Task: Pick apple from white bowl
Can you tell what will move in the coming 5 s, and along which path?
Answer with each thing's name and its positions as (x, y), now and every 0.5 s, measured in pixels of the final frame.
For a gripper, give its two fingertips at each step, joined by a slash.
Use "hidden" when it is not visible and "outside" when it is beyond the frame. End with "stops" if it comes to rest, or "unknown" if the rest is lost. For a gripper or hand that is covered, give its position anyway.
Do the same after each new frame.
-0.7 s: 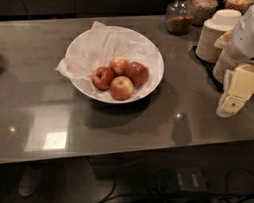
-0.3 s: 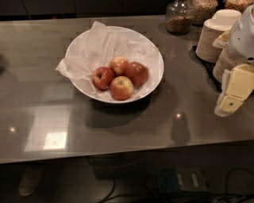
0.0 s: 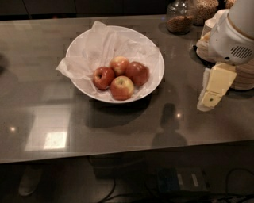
robot gripper: (202, 109)/(197, 44) (177, 104)/(170, 43) (167, 100)/(159, 41) (164, 98)/(156, 39) (161, 95)/(152, 36) (153, 84)/(146, 41) (148, 81)/(143, 46) (145, 82)/(140, 50) (141, 86)/(135, 53) (139, 87)/(133, 56) (136, 86)/(131, 60)

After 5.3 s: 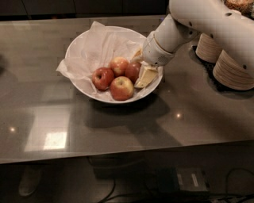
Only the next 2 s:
dark red apple: (137, 74) (138, 72) (141, 69) (143, 61) (141, 49)
robot gripper: (136, 86)/(131, 60) (137, 86)/(133, 60) (140, 84)/(137, 57) (145, 76)/(139, 49) (141, 65)/(135, 35)

